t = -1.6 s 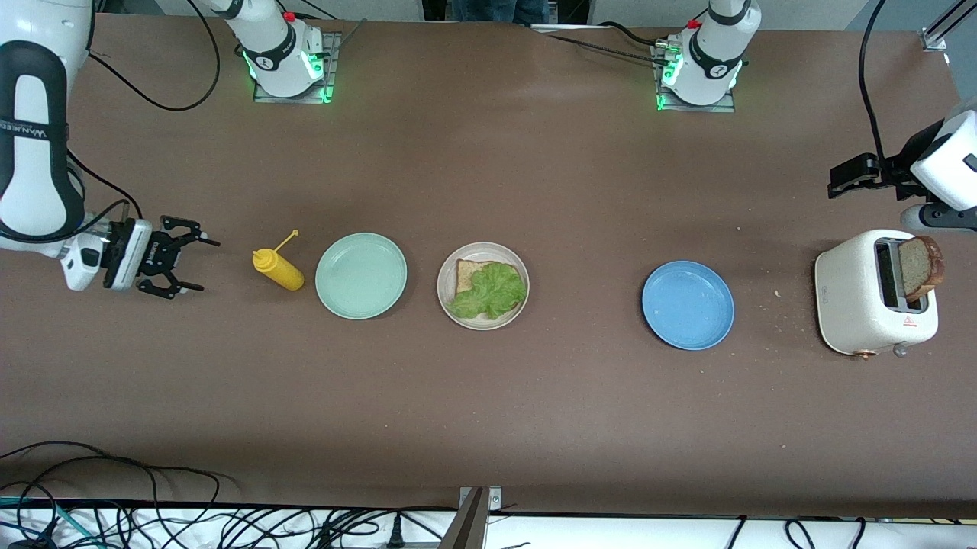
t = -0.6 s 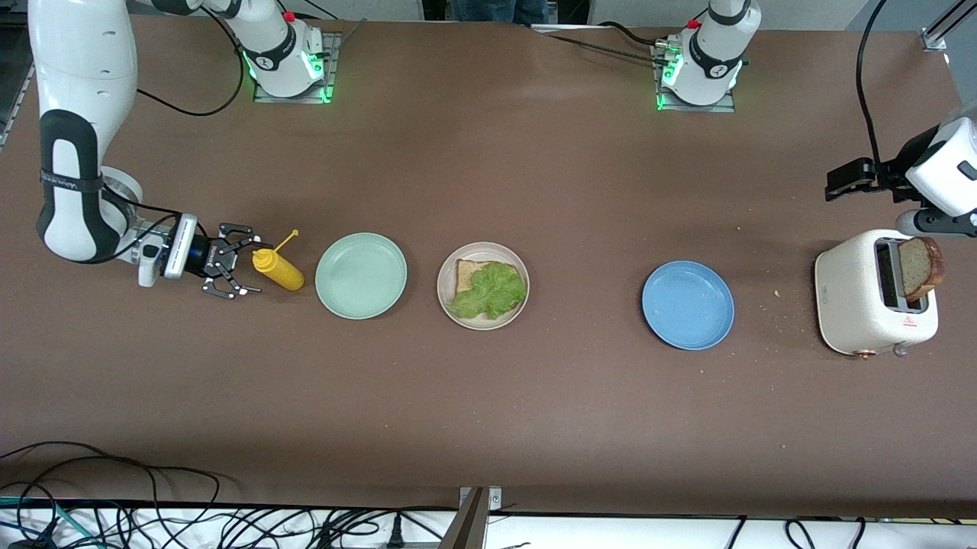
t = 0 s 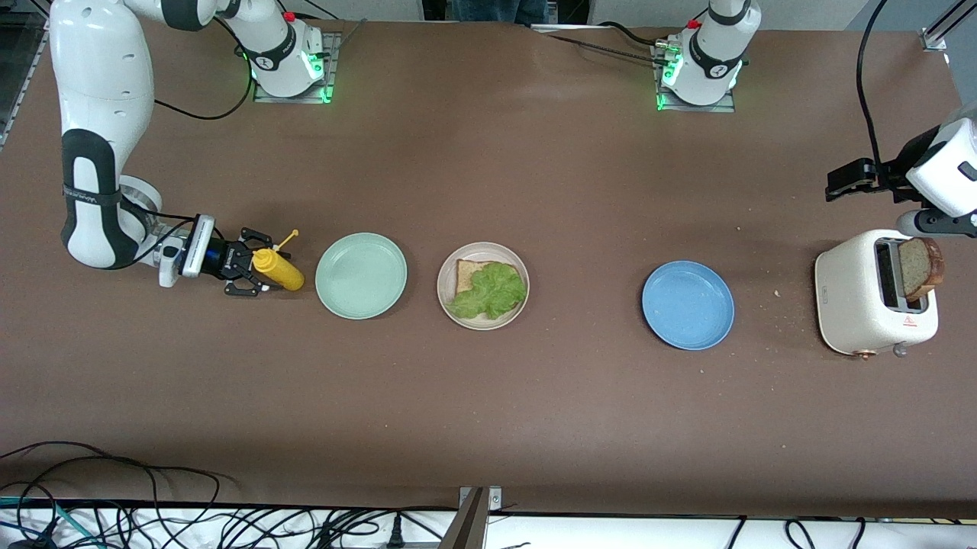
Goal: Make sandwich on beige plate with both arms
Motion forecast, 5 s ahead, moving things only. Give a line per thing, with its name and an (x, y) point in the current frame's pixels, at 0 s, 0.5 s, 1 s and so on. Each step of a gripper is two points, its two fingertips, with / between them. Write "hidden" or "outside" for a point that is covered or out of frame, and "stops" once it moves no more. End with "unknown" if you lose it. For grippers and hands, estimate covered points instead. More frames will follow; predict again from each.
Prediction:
yellow mustard bottle: (276, 268) (275, 275) (274, 283) (269, 298) (320, 300) (329, 284) (353, 281) (384, 283) (386, 283) (365, 286) (295, 280)
robot's right gripper: (282, 287)/(290, 256) (287, 276)/(288, 271) (282, 286)/(282, 284) (276, 300)/(276, 298) (310, 302)/(311, 300) (339, 289)/(339, 287) (356, 284)/(357, 282) (379, 288)/(380, 286) (382, 288)/(382, 287) (364, 291)/(365, 290) (320, 285)/(321, 283)

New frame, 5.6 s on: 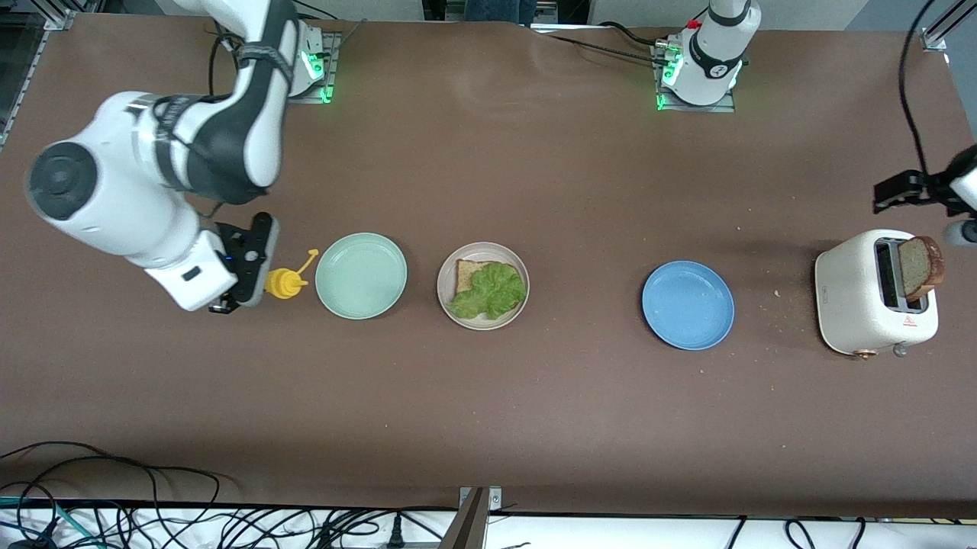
yellow mustard bottle: (282, 282) (231, 275) (220, 266) (245, 267) (256, 267) (267, 267) stops
slice of toast: (918, 268) (918, 268) (918, 268) (919, 270) (926, 271) (934, 272) (904, 275) (829, 277) (690, 267) (598, 252) (549, 259)
robot's left gripper: (876, 207)/(945, 209) (929, 243)/outside (926, 258)/outside (902, 263)/(956, 268) (906, 261)/(939, 265) (932, 267)/(939, 268) (965, 267)/(971, 268) (842, 265)/(846, 266) (694, 259)/(697, 260) (603, 243)/(606, 244) (551, 246)/(554, 247)
robot's right gripper: (261, 287)/(261, 285) (231, 282)/(232, 280) (226, 271)/(226, 269) (254, 271)/(254, 269) (262, 274)/(262, 272) (278, 273)/(278, 271) (280, 280)/(282, 267) (247, 299)/(257, 260) (201, 296)/(210, 252) (156, 289)/(162, 239) (144, 289)/(157, 239)

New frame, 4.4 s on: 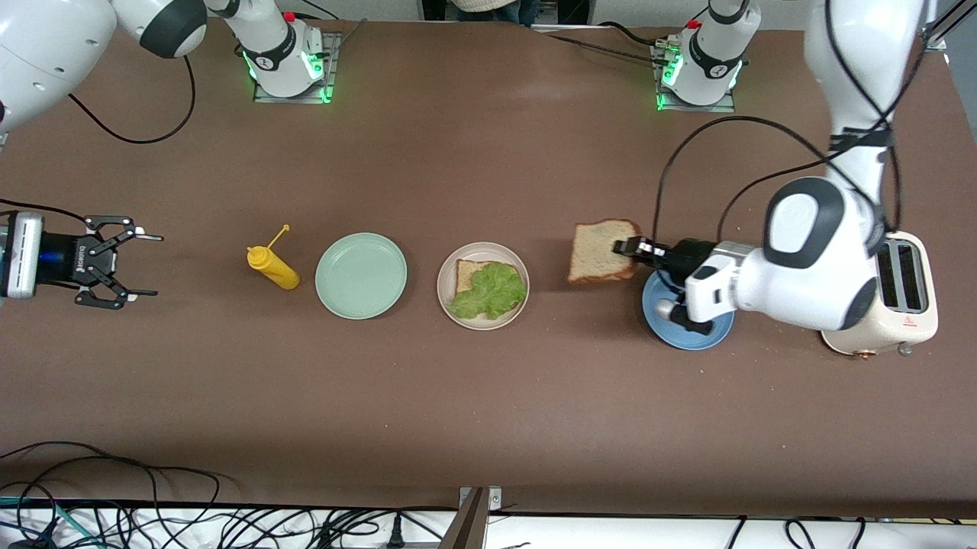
slice of toast: (603, 252) (555, 258) (506, 264) (480, 275) (477, 281) stops
robot's left gripper: (612, 245)/(615, 246) (557, 245)/(559, 247) (507, 256)/(510, 256) (484, 271)/(487, 271) (484, 275)/(487, 275) (480, 278)/(501, 279) (493, 289)/(521, 290) (546, 324)/(575, 324) (620, 343)/(657, 344) (696, 324)/(742, 328) (738, 272)/(790, 278)
robot's right gripper: (159, 290)/(164, 240) (145, 290)/(157, 240) (117, 276)/(141, 230) (94, 217)/(140, 188) (84, 172)/(141, 163) (62, 177)/(124, 177) (57, 181)/(119, 180) (60, 179)/(123, 175) (62, 180)/(124, 176) (59, 180)/(122, 176) (67, 178)/(129, 180)

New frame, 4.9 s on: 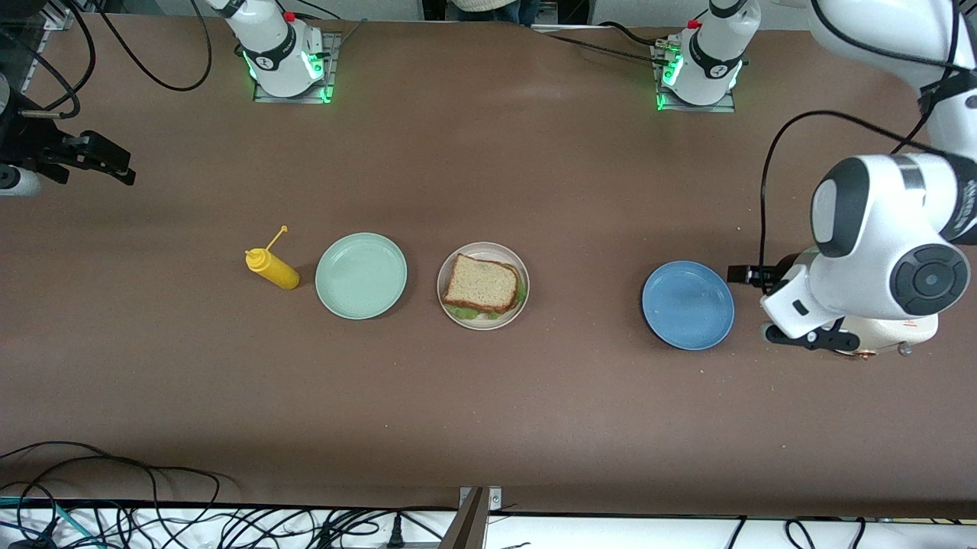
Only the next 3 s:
robot's left gripper: (735, 277)/(787, 283) (790, 247)/(850, 253) (809, 200)/(873, 207) (828, 160)/(896, 166) (822, 158)/(888, 162) stops

